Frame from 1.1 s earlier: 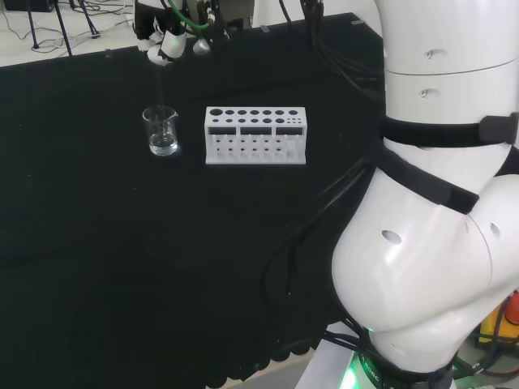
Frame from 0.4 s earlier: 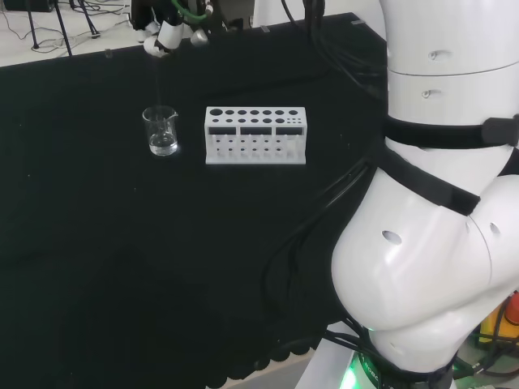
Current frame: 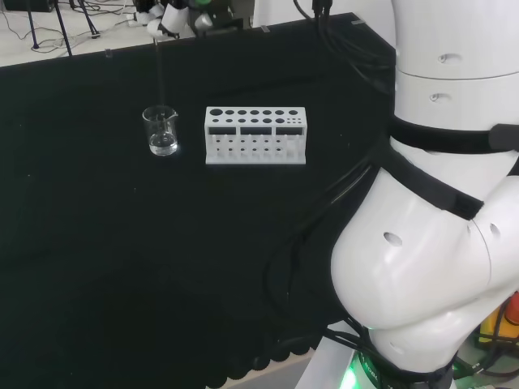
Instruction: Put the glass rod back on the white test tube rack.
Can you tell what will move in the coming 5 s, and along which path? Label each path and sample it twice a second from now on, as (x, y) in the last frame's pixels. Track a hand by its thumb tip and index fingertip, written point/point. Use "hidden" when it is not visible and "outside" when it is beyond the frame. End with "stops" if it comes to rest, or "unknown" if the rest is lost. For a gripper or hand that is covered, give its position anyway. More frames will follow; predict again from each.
clear glass rod: (159, 71) (178, 47) (213, 32) (230, 34) (240, 39) (240, 48) (239, 55) (236, 60) (234, 64) (231, 67) (230, 69)
five-fingered robot hand: (152, 28)/(143, 19) (174, 7)/(165, 0) outside outside (240, 2)/(231, 0) (239, 8)/(230, 1) (237, 13)/(228, 3) (234, 18)/(225, 8) (231, 23)/(222, 12) (228, 27)/(219, 16) (227, 28)/(218, 18)

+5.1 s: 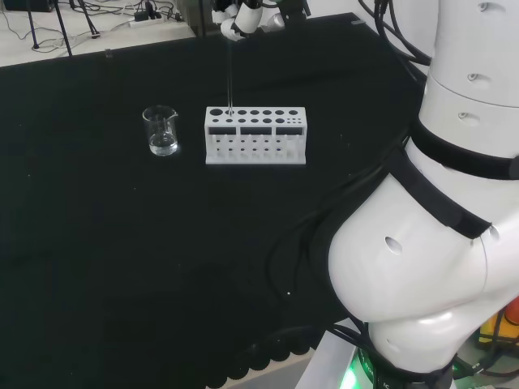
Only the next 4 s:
clear glass rod: (230, 69) (230, 73) (230, 80) (230, 90) (229, 95) stops
five-fingered robot hand: (226, 28)/(217, 18) (226, 33)/(217, 22) (227, 41)/(219, 31) (228, 52)/(219, 42) (226, 58)/(218, 48) (227, 61)/(219, 51) (231, 60)/(221, 49) (236, 57)/(222, 42) (240, 54)/(223, 35)

